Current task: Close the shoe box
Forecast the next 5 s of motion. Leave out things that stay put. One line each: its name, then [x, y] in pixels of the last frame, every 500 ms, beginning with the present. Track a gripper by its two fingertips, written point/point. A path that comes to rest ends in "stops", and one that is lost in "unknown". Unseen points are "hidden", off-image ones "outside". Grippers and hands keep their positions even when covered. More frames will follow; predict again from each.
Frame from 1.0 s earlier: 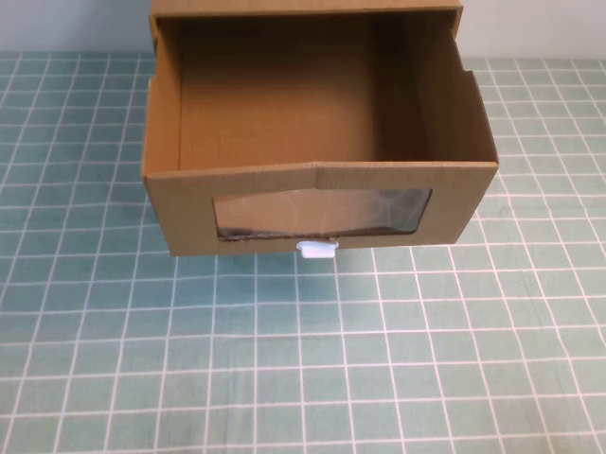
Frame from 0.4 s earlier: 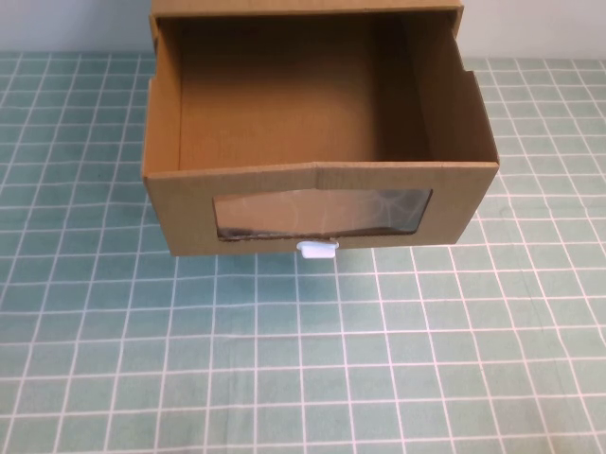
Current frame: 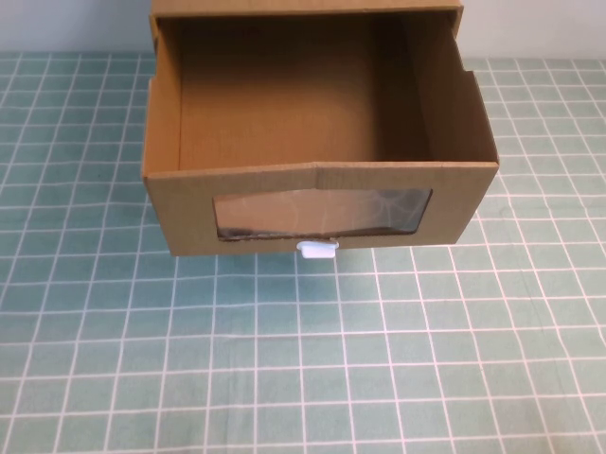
right gripper: outside outside outside outside outside outside outside [597, 333]/[597, 313] [508, 290]/[505, 269] [363, 246]/[361, 210] [299, 209]/[308, 178]

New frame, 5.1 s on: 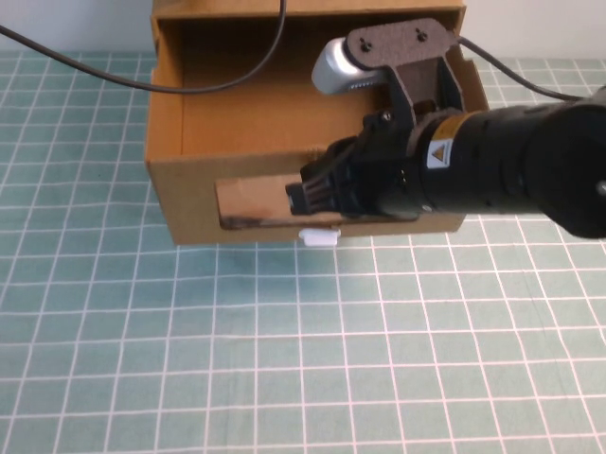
brown cardboard shoe box drawer with window: [315, 126] [311, 110] [307, 93] [307, 79] [307, 70] stops
left gripper: outside outside [206, 5]/[208, 0] [205, 5]/[207, 0] outside [72, 68]/[97, 17] [23, 239]/[28, 212] outside outside outside outside
right gripper: [289, 199]/[302, 172] [284, 132]/[296, 114] [280, 77]/[290, 66] [280, 68]/[288, 57] [293, 62]/[293, 45] outside outside [596, 412]/[604, 395] outside outside outside

